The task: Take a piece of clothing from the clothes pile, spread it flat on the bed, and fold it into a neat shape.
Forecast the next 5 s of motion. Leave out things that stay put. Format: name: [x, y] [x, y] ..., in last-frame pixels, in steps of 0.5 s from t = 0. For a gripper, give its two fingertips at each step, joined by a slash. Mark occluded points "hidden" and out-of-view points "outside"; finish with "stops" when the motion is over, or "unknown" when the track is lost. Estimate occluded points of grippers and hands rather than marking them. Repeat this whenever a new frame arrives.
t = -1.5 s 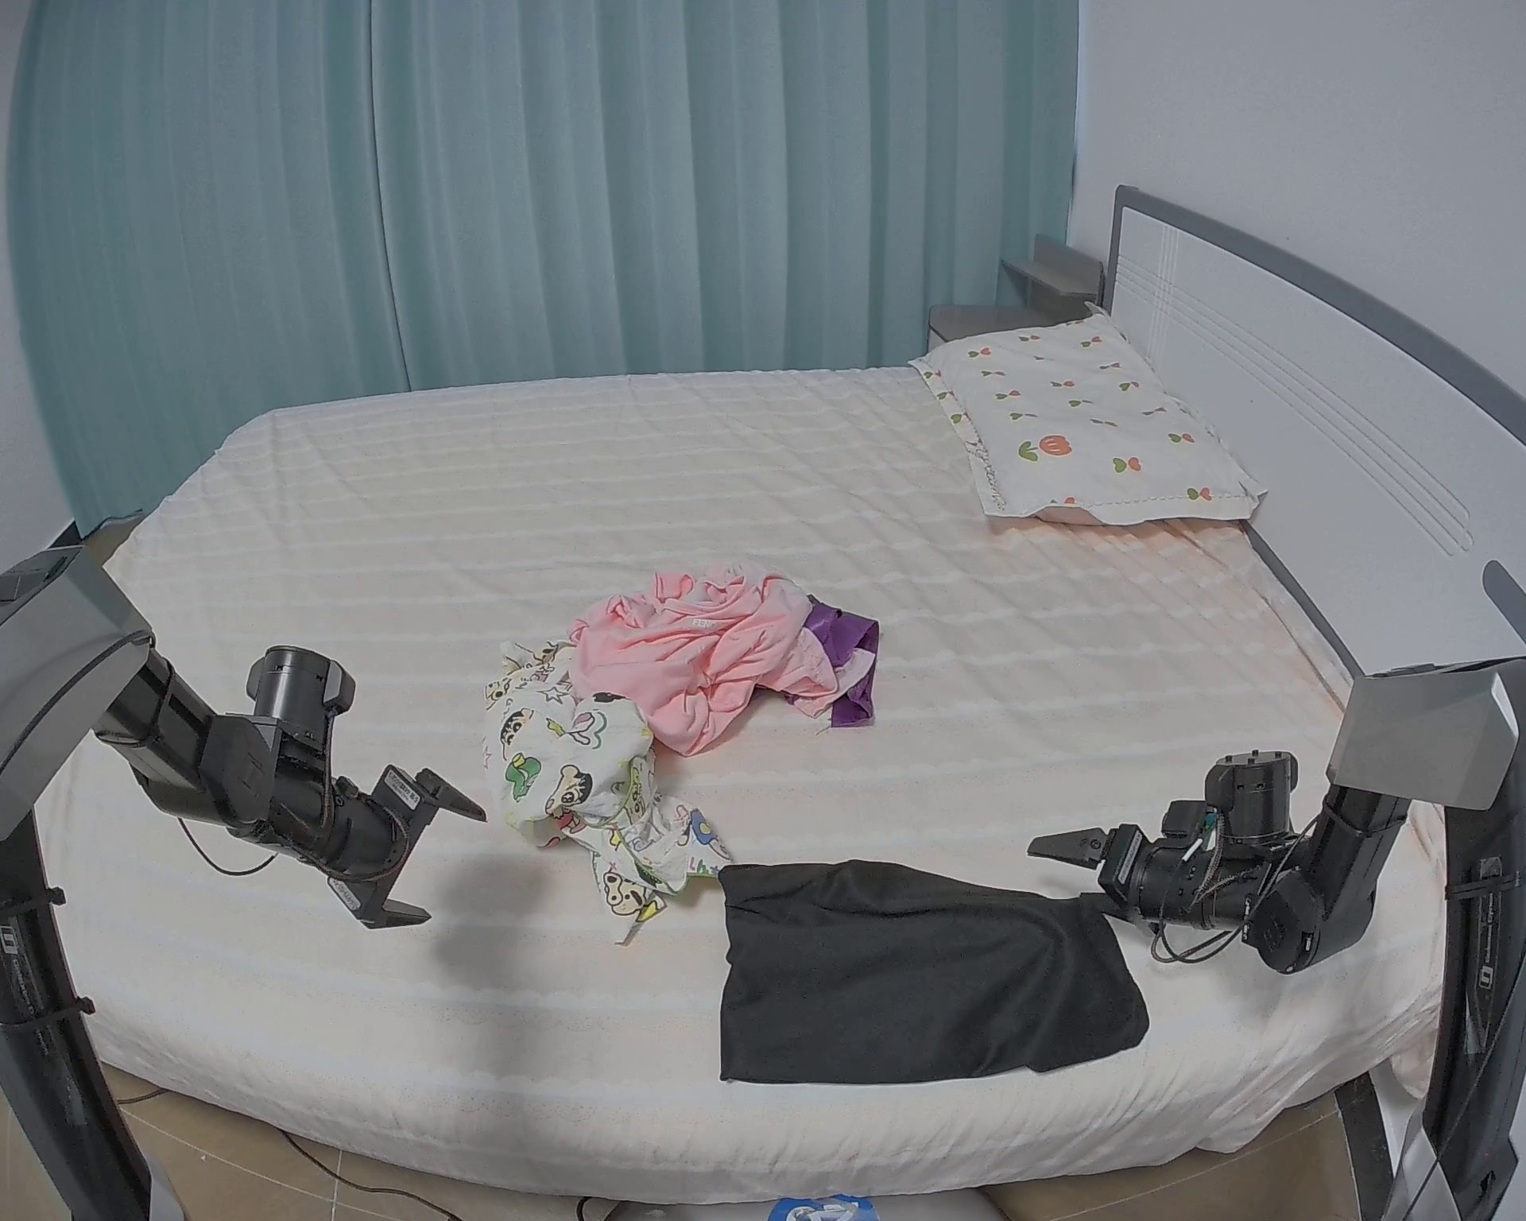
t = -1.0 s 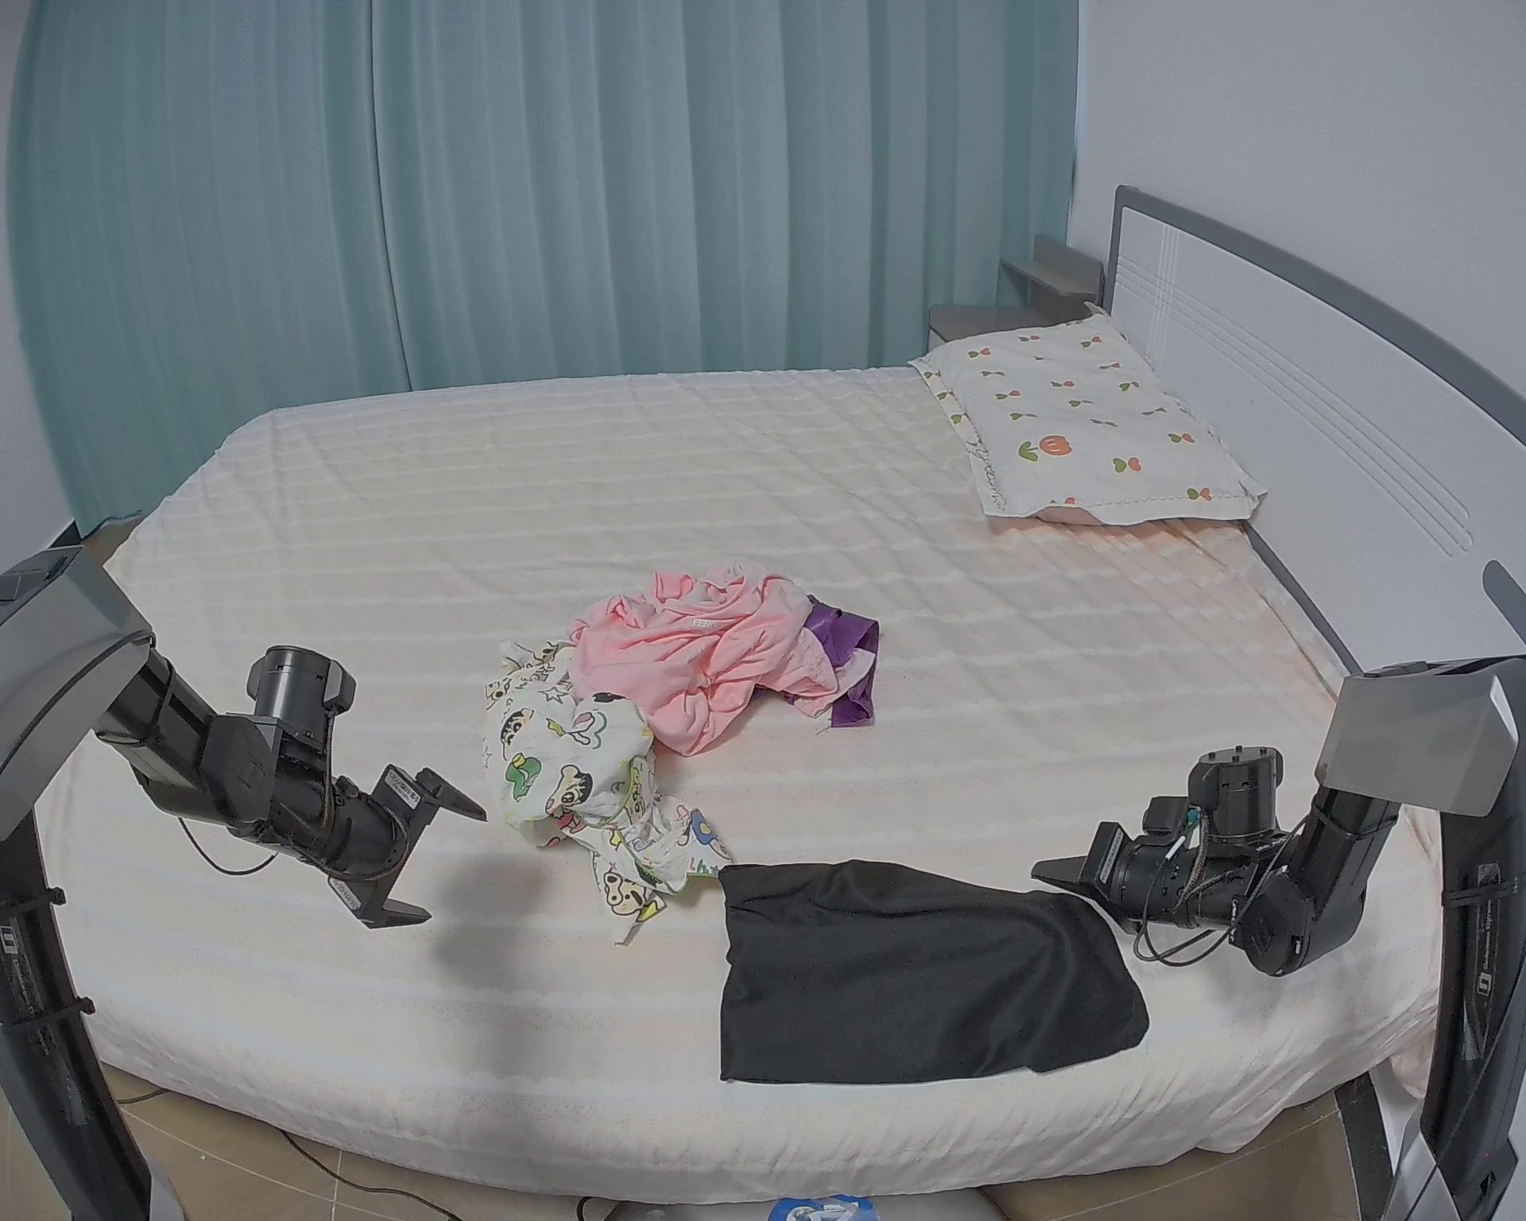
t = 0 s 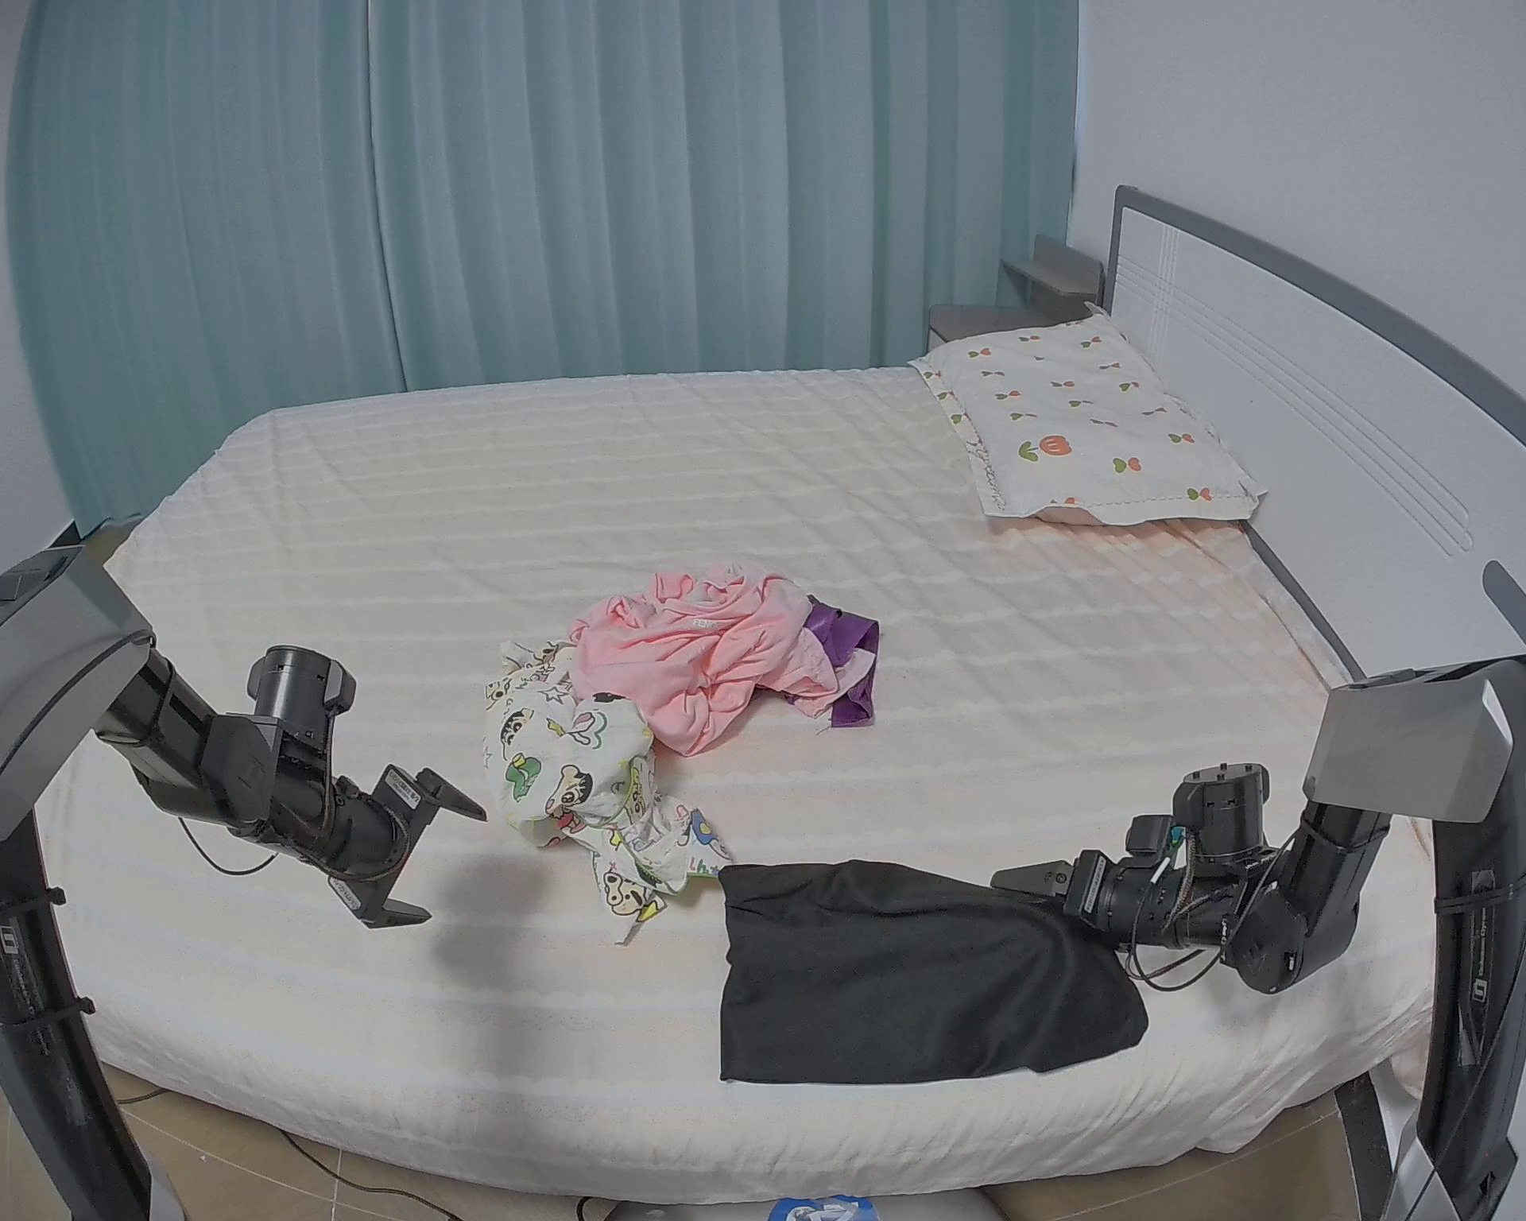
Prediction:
robot's right gripper: [1003, 874]/[1044, 903] [1036, 846]/[1039, 849] [1059, 845]/[1074, 858] [1076, 850]/[1126, 886] [1091, 966]/[1144, 978] [1122, 1013]/[1125, 1013] [1123, 1028]/[1156, 1031] [1103, 897]/[1146, 934] [1043, 844]/[1065, 867] [1061, 831]/[1064, 834] [1053, 806]/[1096, 848]

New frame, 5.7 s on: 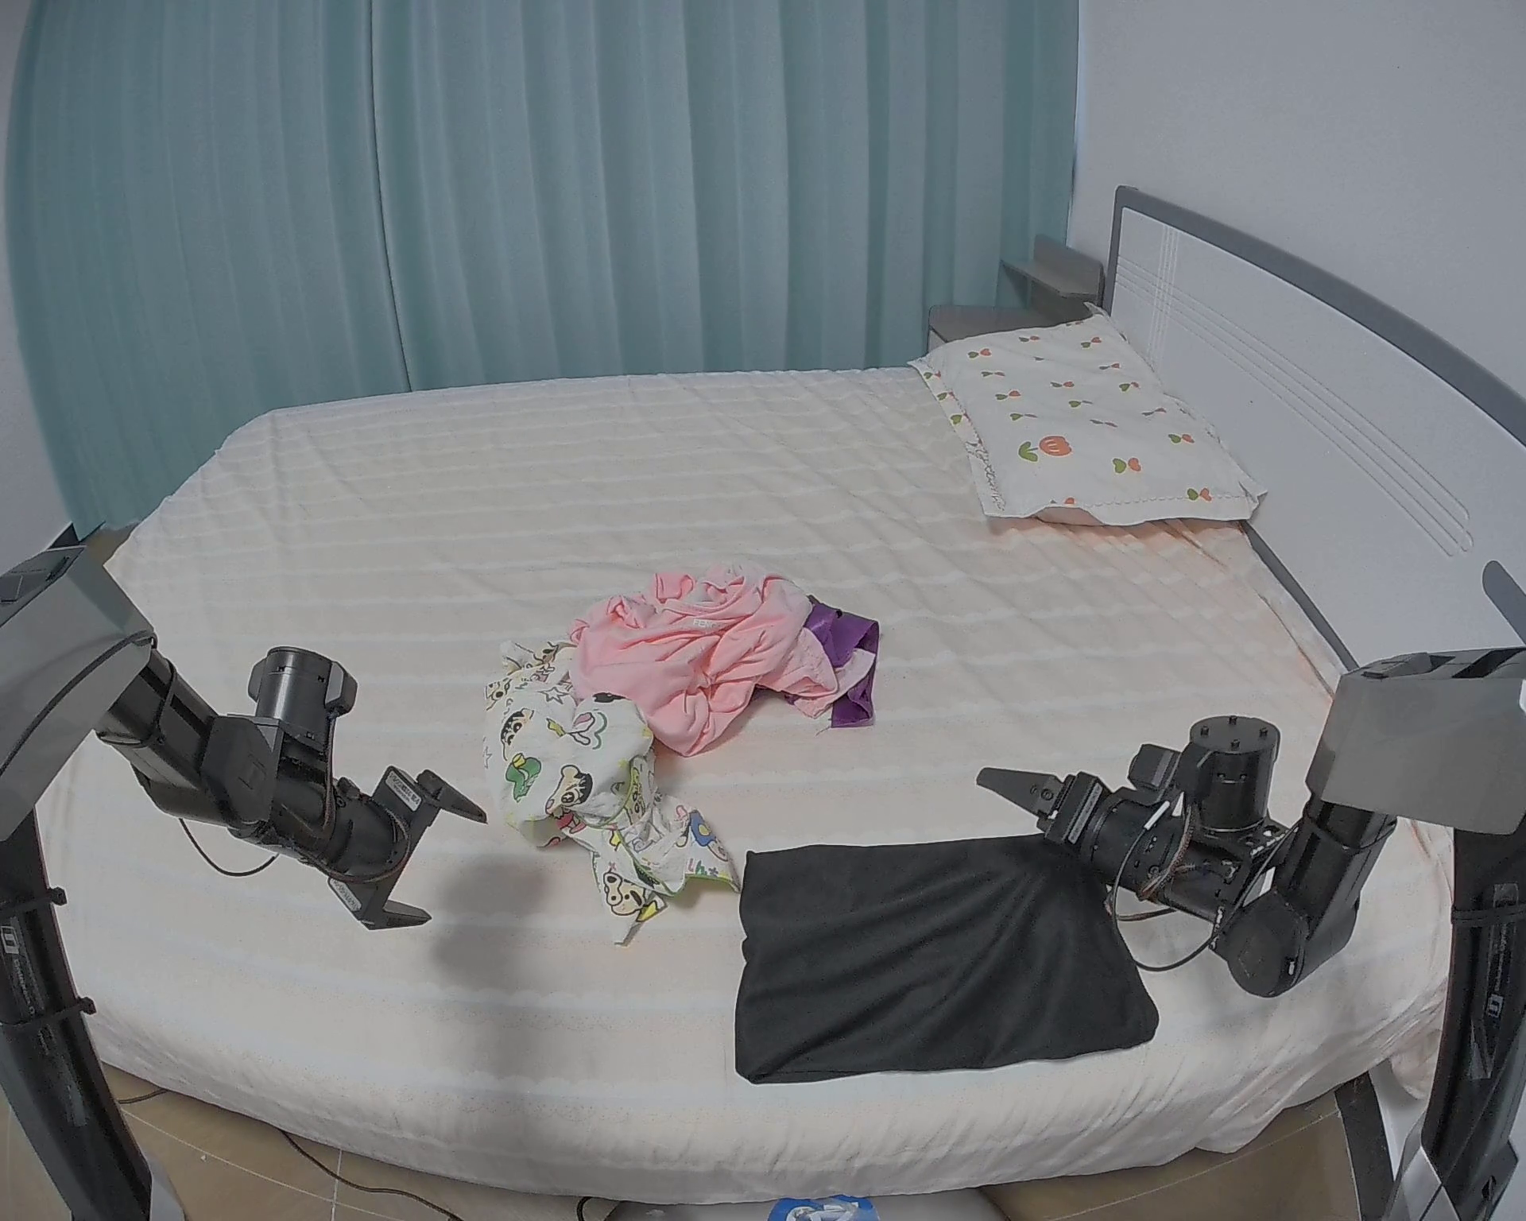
robot's left gripper: [429, 912]/[483, 818] [429, 912]/[483, 818] [429, 913]/[483, 819] [428, 915]/[484, 822] [427, 911]/[487, 818] [333, 812]/[405, 712] [95, 724]/[182, 639] outside outside/[25, 957] [48, 994]/[165, 1062] [79, 1018]/[193, 1087]
robot's right gripper: [986, 779]/[1043, 825] [988, 834]/[1042, 875] [1013, 787]/[1067, 829] [1097, 913]/[1156, 931] [1184, 879]/[1237, 906] [1308, 802]/[1353, 827] [1393, 917]/[1441, 885] [1436, 1081]/[1514, 952] [1412, 1069]/[1506, 984] [1407, 1070]/[1501, 983] [1422, 1045]/[1507, 978]

